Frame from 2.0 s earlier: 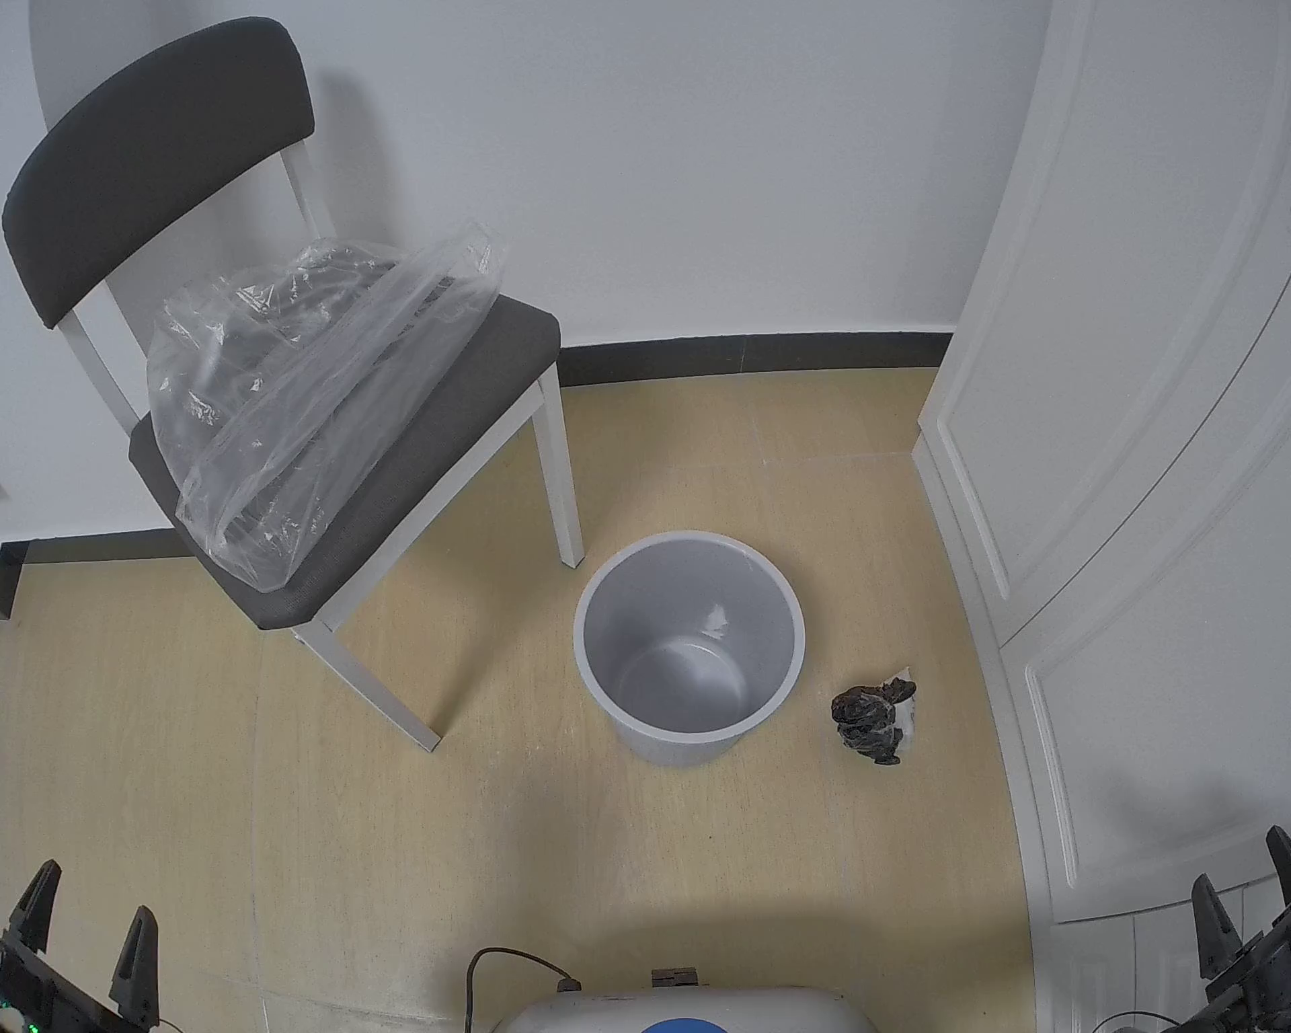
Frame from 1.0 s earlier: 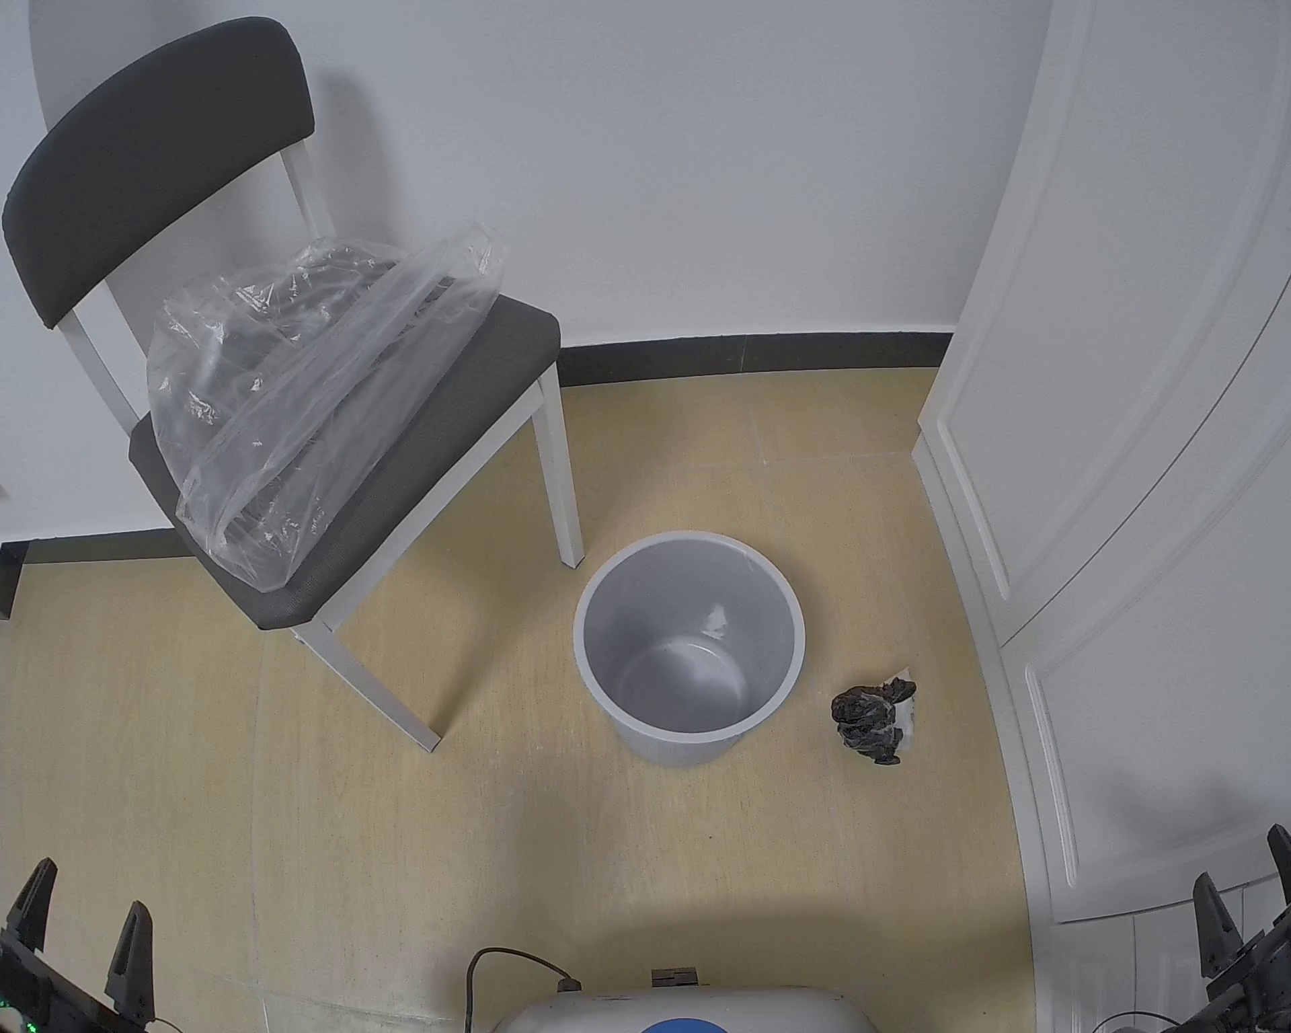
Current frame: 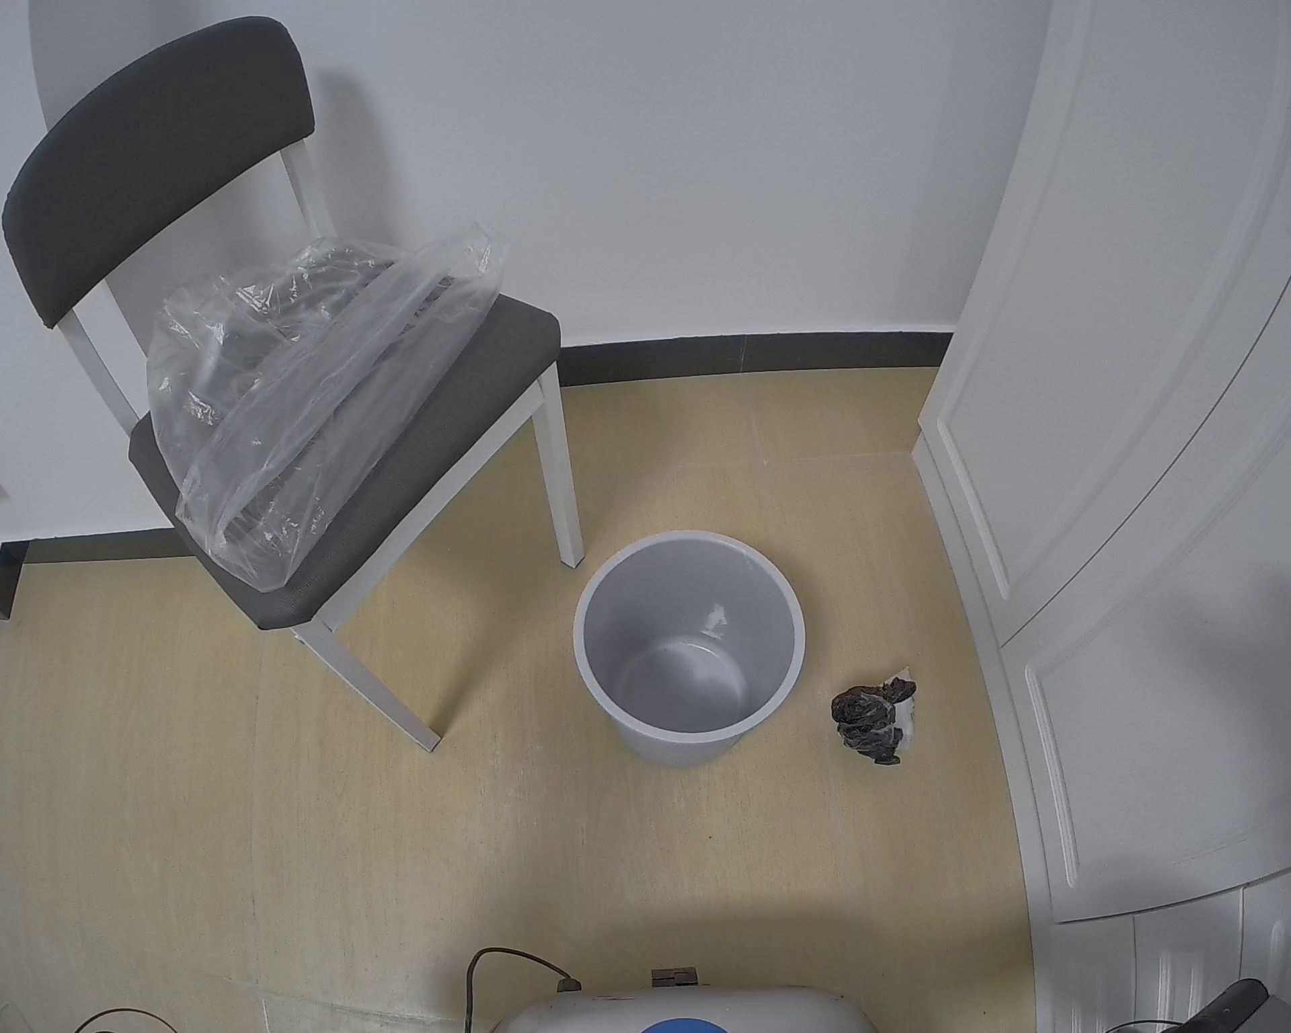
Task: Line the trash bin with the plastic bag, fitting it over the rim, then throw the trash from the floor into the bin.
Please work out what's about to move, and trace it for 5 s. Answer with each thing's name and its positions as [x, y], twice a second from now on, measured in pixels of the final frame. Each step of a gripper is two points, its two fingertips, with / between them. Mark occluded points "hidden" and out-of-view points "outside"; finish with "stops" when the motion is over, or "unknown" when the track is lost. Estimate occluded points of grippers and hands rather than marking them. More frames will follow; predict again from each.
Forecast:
robot's left gripper: outside outside/[78, 524] [77, 430]/[185, 463] [146, 399]/[264, 434] [172, 419]/[287, 463] [191, 447]/[298, 498] [177, 455]/[273, 511] [170, 467]/[263, 527] [159, 462]/[250, 520] [174, 446]/[265, 507] [170, 453]/[261, 517]
robot's right gripper: outside [1233, 432]/[1281, 483] [1173, 430]/[1231, 481] [1182, 418]/[1244, 474] [1176, 425]/[1241, 479] [1175, 431]/[1240, 483] [1177, 430]/[1241, 481] [1174, 432]/[1240, 483] stops

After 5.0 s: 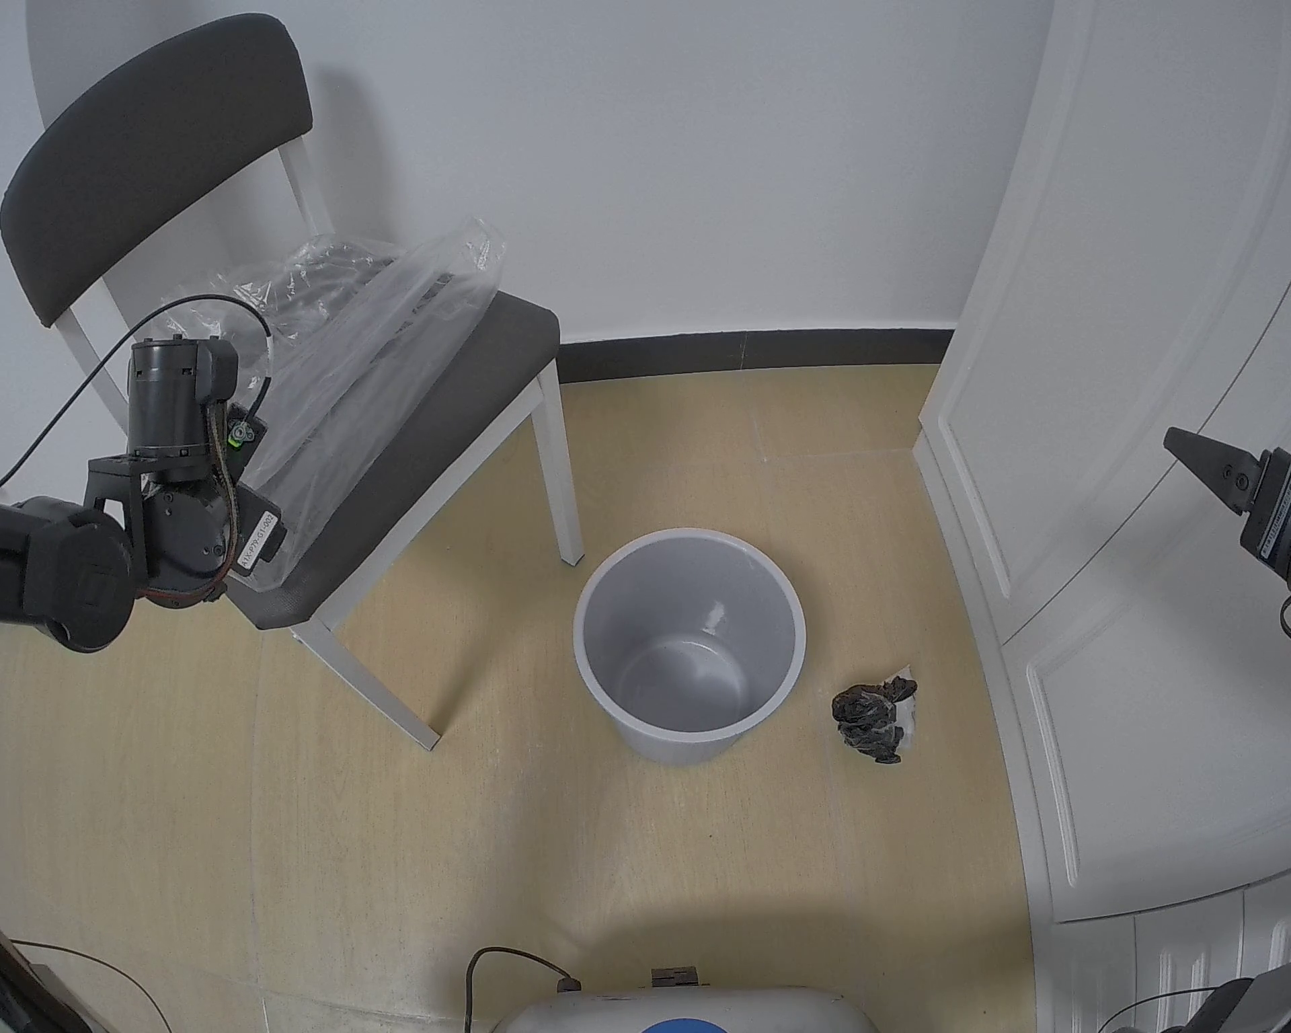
clear plastic bag: [313, 393] [313, 393] [313, 390] [314, 386] [325, 377] [339, 367] [363, 371] [391, 365] [414, 416] [405, 456] [416, 470]
robot's left gripper: [170, 453]/[261, 517] [163, 444]/[251, 513] [176, 461]/[231, 504] [197, 476]/[202, 479] [209, 443]/[215, 447] [215, 399]/[222, 402] [242, 368]/[249, 371] [261, 296]/[270, 299] [283, 252]/[292, 255] [309, 200]/[319, 202] [327, 180]/[337, 182]
robot's right gripper: [1171, 440]/[1237, 489] [1166, 445]/[1233, 493] [1168, 444]/[1233, 492] [1165, 442]/[1231, 491] [1111, 443]/[1182, 493] [1052, 489]/[1133, 524] [1035, 506]/[1117, 534] [1033, 511]/[1115, 537] [1035, 509]/[1115, 535] [942, 607]/[1038, 614] [833, 743]/[943, 716]

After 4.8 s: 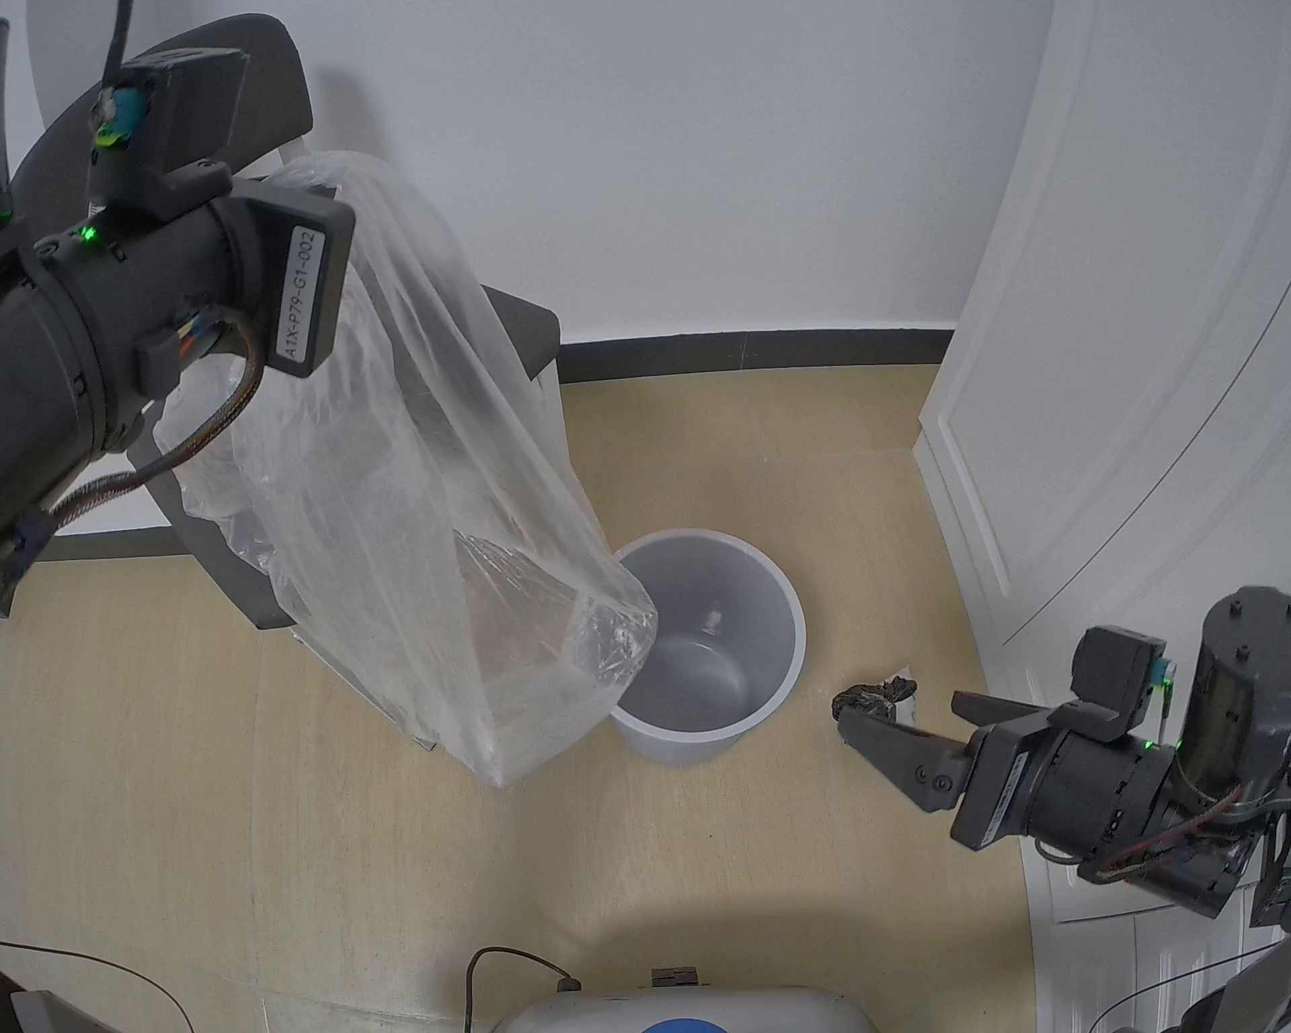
clear plastic bag: [399, 480] [442, 455] [484, 430] [516, 411] [495, 426] [443, 468] [404, 489] [406, 481] [432, 464] [463, 444] [492, 429]
robot's left gripper: [322, 187]/[332, 190] [333, 171]/[343, 174] [324, 157]/[334, 158] [323, 159]/[334, 161] [325, 155]/[336, 157] [328, 151]/[339, 153] [324, 144]/[335, 146] stops
robot's right gripper: [850, 717]/[957, 700] [827, 738]/[945, 686] [763, 761]/[879, 726] [736, 776]/[853, 742] [710, 741]/[827, 727] [691, 711]/[806, 710] [612, 740]/[722, 745] [575, 723]/[679, 749] [603, 639]/[693, 680] [668, 603]/[723, 635] [708, 593]/[712, 595]

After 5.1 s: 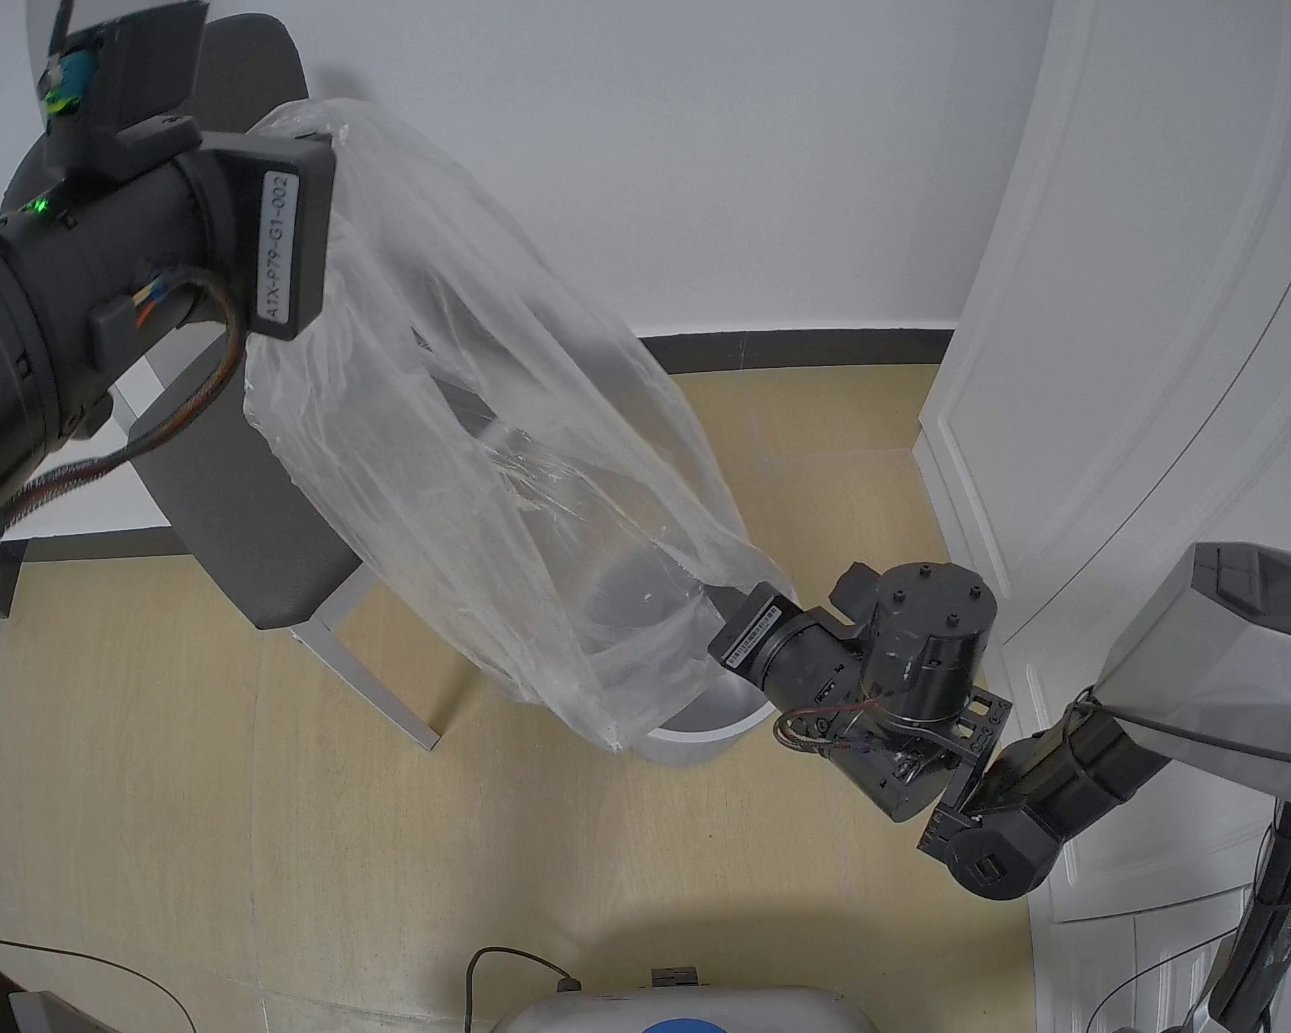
clear plastic bag: [500, 428] [529, 460] [595, 506] [618, 559] [640, 611] [646, 639] [639, 651] [635, 659] [635, 663] [635, 666] [635, 674]
robot's left gripper: [317, 144]/[328, 145] [338, 187]/[349, 190] [374, 275]/[385, 279] [371, 361]/[381, 363] [351, 501]/[360, 504] [293, 531]/[301, 533] [248, 523]/[255, 525] [212, 510]/[220, 512] [202, 528]/[209, 530] [196, 536]/[203, 538] [197, 559]/[204, 561]
robot's right gripper: [711, 586]/[715, 589] [733, 581]/[738, 583] [769, 545]/[774, 548] [812, 532]/[817, 533] [884, 562]/[890, 563] [937, 586]/[942, 585] [973, 579]/[978, 577] [1008, 584]/[1013, 582] [1023, 592]/[1028, 590] [1031, 614]/[1036, 610] [1036, 615]/[1041, 611]

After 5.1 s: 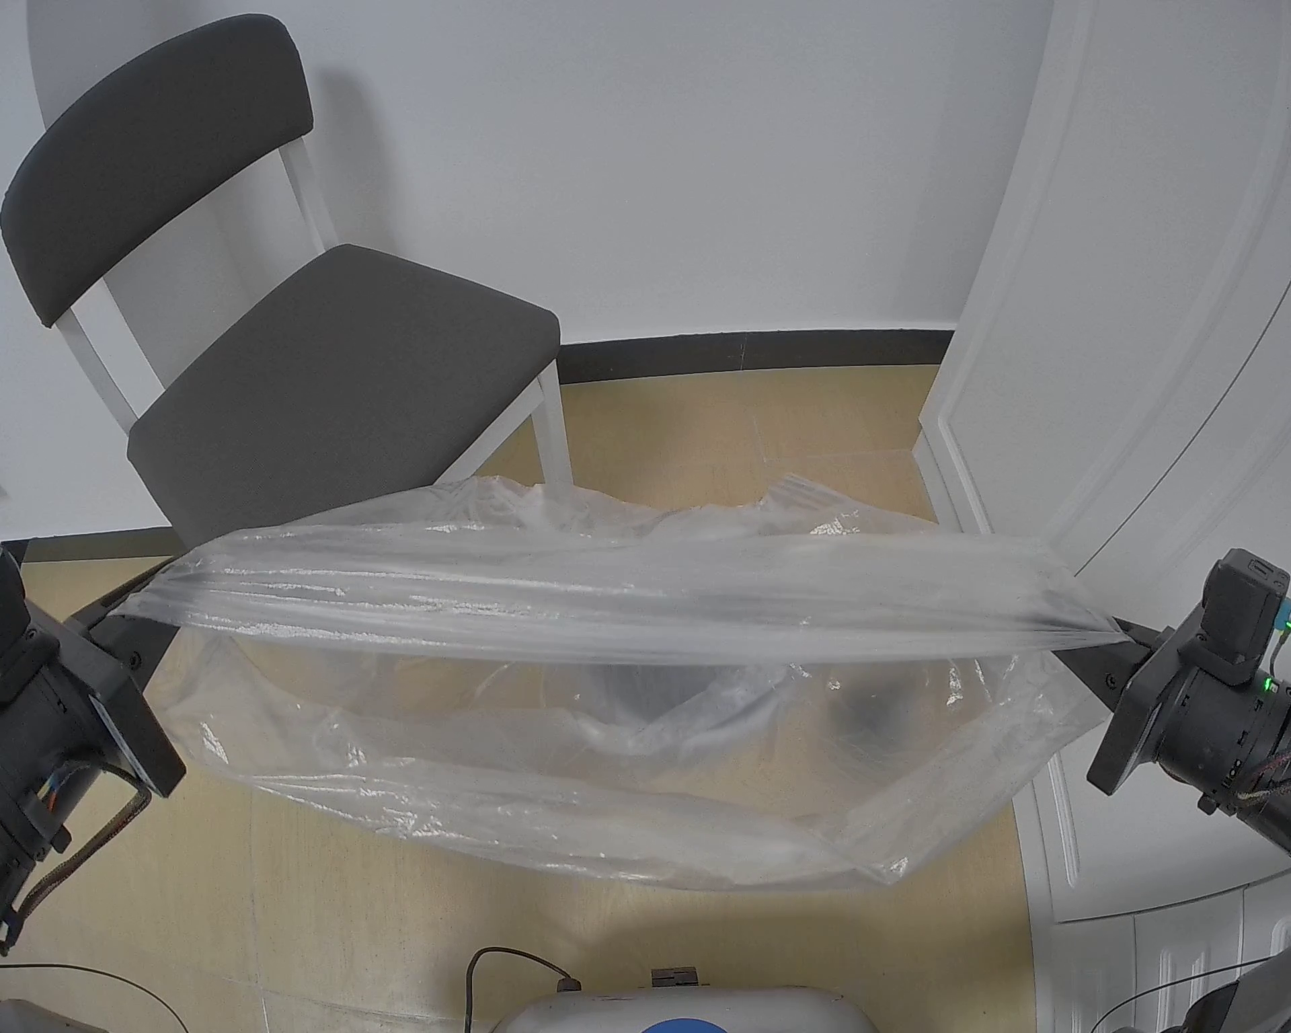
clear plastic bag: [635, 676] [627, 704] [645, 694] [686, 662] [680, 686] [662, 708] [668, 719] [679, 703] [707, 676] [738, 665] [747, 670]
robot's left gripper: [196, 564]/[203, 566] [197, 623]/[204, 626] [249, 554]/[256, 558] [357, 530]/[365, 534] [269, 594]/[276, 599] [243, 622]/[250, 627] [237, 637]/[244, 642] [244, 605]/[251, 610] [418, 526]/[425, 533] [524, 540]/[531, 548] [563, 572]/[570, 580]
robot's right gripper: [1036, 615]/[1042, 611] [1033, 644]/[1038, 641] [1025, 634]/[1030, 630] [975, 585]/[980, 580] [1052, 661]/[1057, 656] [1095, 699]/[1100, 694] [1107, 705]/[1112, 700] [1116, 682]/[1121, 676] [1015, 584]/[1020, 576] [945, 583]/[949, 575] [907, 569]/[912, 564]

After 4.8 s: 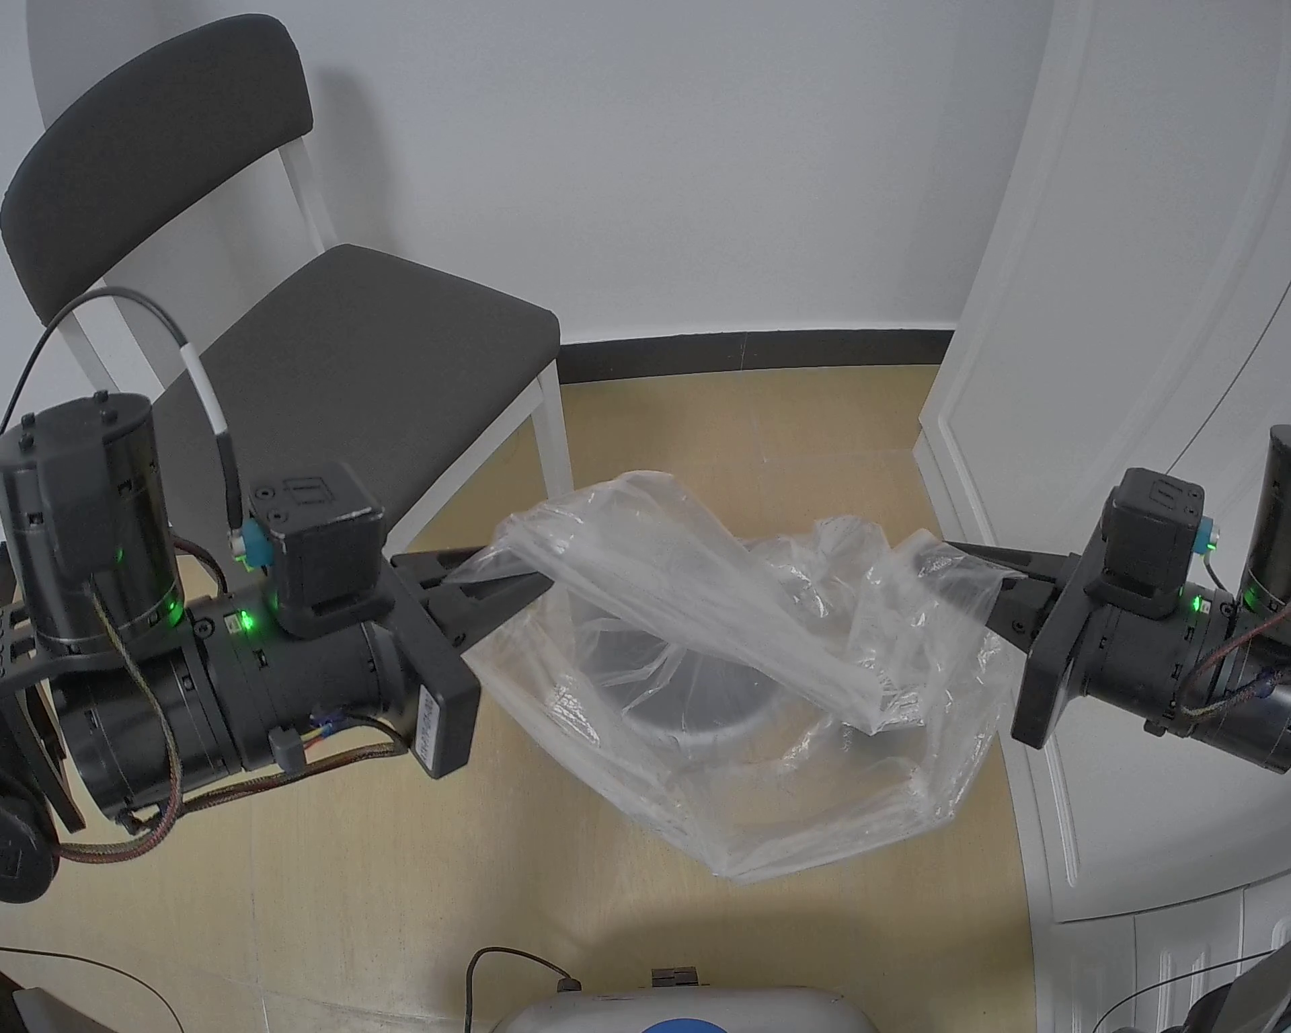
clear plastic bag: [746, 668] [749, 672] [758, 668] [782, 639] [757, 635] [715, 639] [718, 646] [755, 650] [778, 647] [774, 642] [744, 637]
robot's left gripper: [546, 559]/[553, 566] [589, 557]/[597, 564] [594, 541]/[602, 546] [651, 508]/[660, 511] [653, 526]/[661, 529] [638, 537]/[646, 539] [660, 539]/[667, 540] [693, 558]/[699, 559] [697, 562]/[704, 562] [693, 560]/[699, 560] [648, 561]/[654, 561]
robot's right gripper: [922, 564]/[927, 559] [898, 560]/[904, 556] [875, 563]/[880, 561] [860, 528]/[866, 529] [816, 511]/[821, 513] [764, 550]/[769, 552] [788, 579]/[792, 580] [836, 566]/[840, 568] [844, 557]/[849, 558] [835, 556]/[839, 558] [817, 558]/[821, 560]

